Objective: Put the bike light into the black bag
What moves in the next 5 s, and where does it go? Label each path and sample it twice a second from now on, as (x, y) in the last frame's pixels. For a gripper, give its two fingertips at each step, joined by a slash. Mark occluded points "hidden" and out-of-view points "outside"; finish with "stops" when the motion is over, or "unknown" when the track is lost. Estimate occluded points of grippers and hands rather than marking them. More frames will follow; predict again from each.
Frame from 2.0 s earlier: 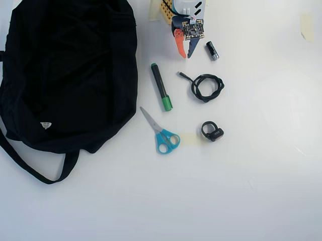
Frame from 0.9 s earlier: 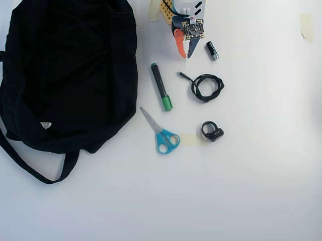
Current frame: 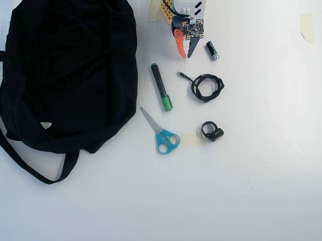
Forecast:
gripper: (189, 60)/(189, 60) (191, 61)/(191, 61) (215, 77)/(215, 77) (234, 94)/(234, 94) (232, 106)/(232, 106) (225, 113)/(225, 113) (221, 114)/(221, 114) (219, 114)/(219, 114) (217, 115)/(217, 115) (207, 110)/(207, 110) (209, 118)/(209, 118)

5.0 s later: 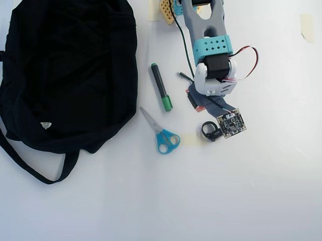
black bike light with strap: (212, 132) (212, 132) (212, 132) (212, 132) (212, 132) (212, 132) (212, 132) (212, 132) (212, 131) (214, 131) (220, 126)
gripper: (209, 118)/(209, 118) (212, 125)/(210, 131) (213, 133)/(209, 148) (217, 134)/(214, 149) (216, 134)/(213, 149) (214, 134)/(210, 149) (215, 137)/(211, 152) (213, 138)/(210, 151) (213, 138)/(212, 143) (214, 137)/(214, 137) (222, 133)/(222, 133)

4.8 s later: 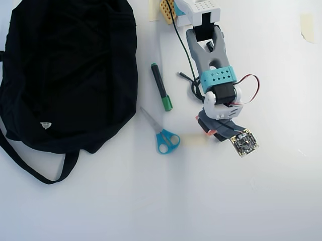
black bike light with strap: (218, 132) (223, 117) (224, 105) (219, 83) (191, 61) (135, 51) (65, 32) (64, 49) (63, 59) stops
gripper: (221, 139)/(221, 139) (225, 130)/(225, 130) (230, 128)/(230, 128) (219, 96)/(219, 96) (180, 77)/(180, 77) (125, 59)/(125, 59) (56, 33)/(56, 33) (93, 46)/(91, 46) (205, 71)/(205, 71) (188, 63)/(188, 63) (187, 60)/(187, 60)

